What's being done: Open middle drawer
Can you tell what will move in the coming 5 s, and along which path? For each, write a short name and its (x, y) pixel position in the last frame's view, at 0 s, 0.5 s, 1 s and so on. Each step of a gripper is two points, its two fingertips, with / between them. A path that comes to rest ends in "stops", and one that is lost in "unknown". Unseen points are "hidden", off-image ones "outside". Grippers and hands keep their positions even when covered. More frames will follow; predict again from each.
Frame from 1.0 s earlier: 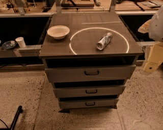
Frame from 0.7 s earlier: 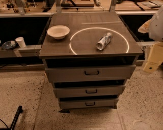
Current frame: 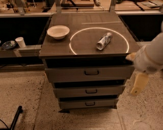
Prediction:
robot gripper: (126, 58)/(132, 95) (120, 73)/(126, 109) (118, 75)/(126, 111) (114, 77)/(123, 113) (109, 80)/(120, 114) (105, 83)/(117, 116) (102, 90)/(114, 119) (100, 91)/(110, 119) (99, 92)/(106, 118) (99, 89)/(104, 114) (99, 86)/(103, 110)

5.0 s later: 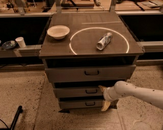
gray drawer with black handle: (89, 89) (89, 89) (89, 89) (90, 90) (90, 93) (90, 94) (90, 96) stops
robot gripper: (99, 86)/(103, 110) (99, 85)/(103, 108) (99, 85)/(102, 108) (98, 86)/(101, 108) (97, 90)/(101, 113) (97, 93)/(103, 117) (98, 97)/(105, 121) (97, 98)/(106, 123) (94, 94)/(105, 123) (93, 95)/(102, 120) (93, 98)/(98, 116)

